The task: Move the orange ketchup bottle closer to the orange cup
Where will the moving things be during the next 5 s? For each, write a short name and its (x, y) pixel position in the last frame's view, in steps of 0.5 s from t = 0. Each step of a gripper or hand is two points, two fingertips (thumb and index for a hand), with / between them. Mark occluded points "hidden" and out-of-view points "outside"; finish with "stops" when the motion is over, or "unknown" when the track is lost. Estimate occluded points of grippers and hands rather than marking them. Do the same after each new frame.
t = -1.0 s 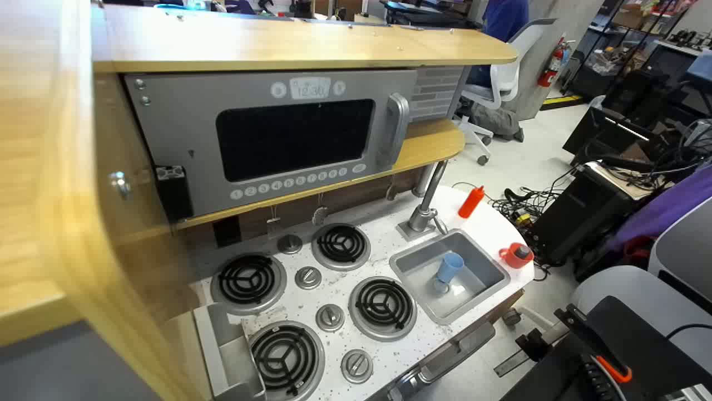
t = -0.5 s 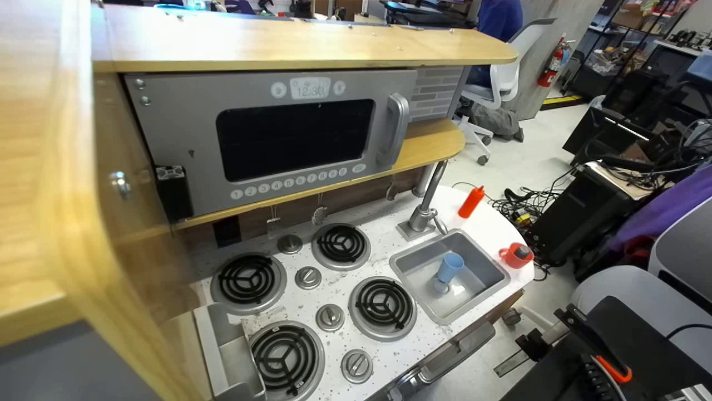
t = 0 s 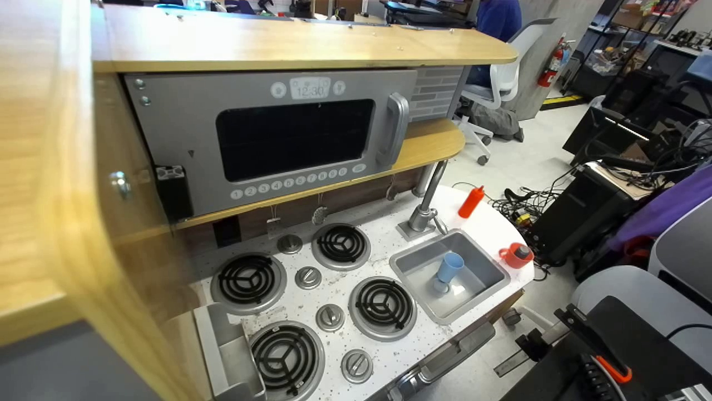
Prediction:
human hand: outside outside outside outside outside outside (703, 217)/(700, 230) (686, 212)/(691, 236) (667, 213)/(676, 241) (654, 218)/(663, 245) (650, 222)/(658, 248)
gripper: outside (677, 146)/(655, 152) (626, 145)/(600, 155) (581, 143)/(553, 152) (554, 151)/(527, 159) (534, 161)/(508, 167) (522, 173)/(497, 178) (514, 181)/(490, 186) (506, 182)/(482, 188) (500, 186)/(477, 193) (496, 189)/(473, 196)

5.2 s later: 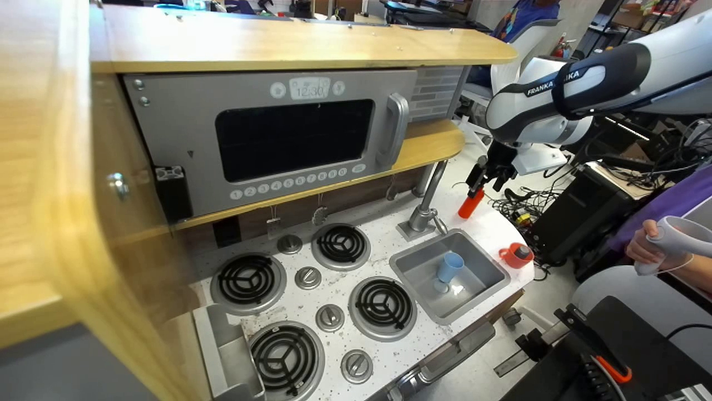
orange ketchup bottle: (472, 202) (478, 200) (496, 194) (526, 187) (538, 199) (534, 207) (530, 214) (524, 223) (519, 230) stops
human hand: (649, 224)/(656, 250) outside outside outside outside outside (709, 277)/(705, 290) (705, 275)/(706, 293) (701, 272)/(708, 296) outside outside
gripper: (496, 190)/(473, 197) (489, 198)/(478, 202) (503, 192)/(494, 195) (542, 179)/(533, 182) (551, 195)/(542, 199) (548, 201)/(539, 205) (543, 214)/(534, 217) (535, 221)/(526, 224) (529, 228)/(520, 231) (534, 218)/(515, 223) (546, 191)/(520, 197)

